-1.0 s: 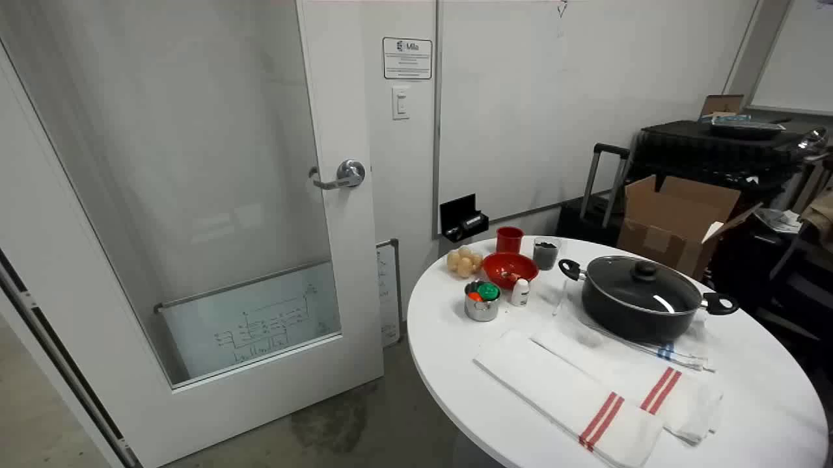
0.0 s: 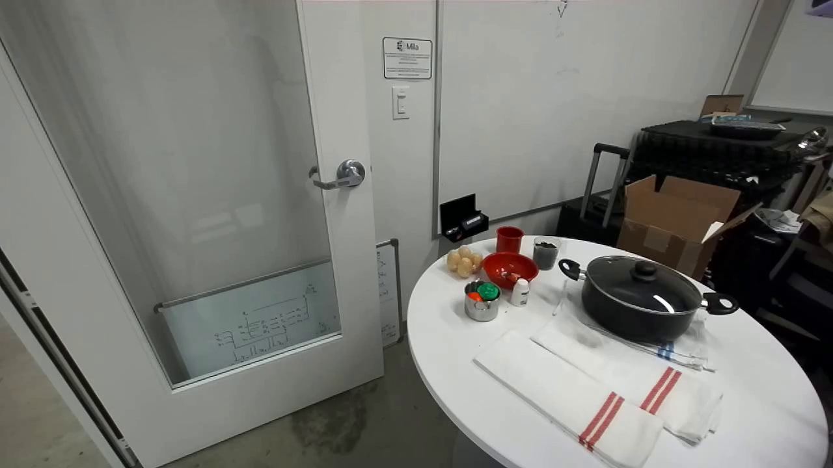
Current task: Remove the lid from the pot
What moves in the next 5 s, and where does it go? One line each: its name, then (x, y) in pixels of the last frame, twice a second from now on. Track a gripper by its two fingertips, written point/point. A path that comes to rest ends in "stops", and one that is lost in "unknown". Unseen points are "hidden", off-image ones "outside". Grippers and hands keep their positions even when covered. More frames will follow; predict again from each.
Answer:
gripper: outside (783, 197)/(763, 204) (735, 207)/(705, 218) (715, 214)/(681, 224) (703, 222)/(668, 229) (686, 238)/(650, 242) (674, 249)/(639, 252) (668, 258)/(633, 261) (665, 265)/(631, 268) (659, 270)/(630, 272) (655, 272)/(637, 273)

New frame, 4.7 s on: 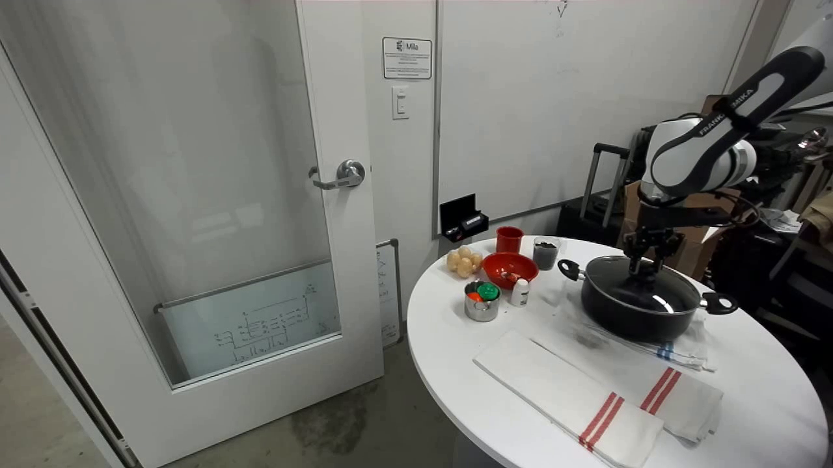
glass pot lid with black knob: (643, 282) (644, 279) (646, 276) (644, 269) (627, 282) (609, 297) (590, 316) (575, 334) (570, 348) (567, 357) (565, 358)
gripper: (655, 272)/(635, 274) (655, 272)/(637, 273) (657, 268)/(639, 270) (655, 256)/(637, 258) (637, 252)/(621, 257) (617, 275)/(603, 284) (593, 293)/(580, 303) (581, 314)/(568, 325) (577, 332)/(564, 342) (573, 341)/(560, 351) (573, 338)/(558, 351)

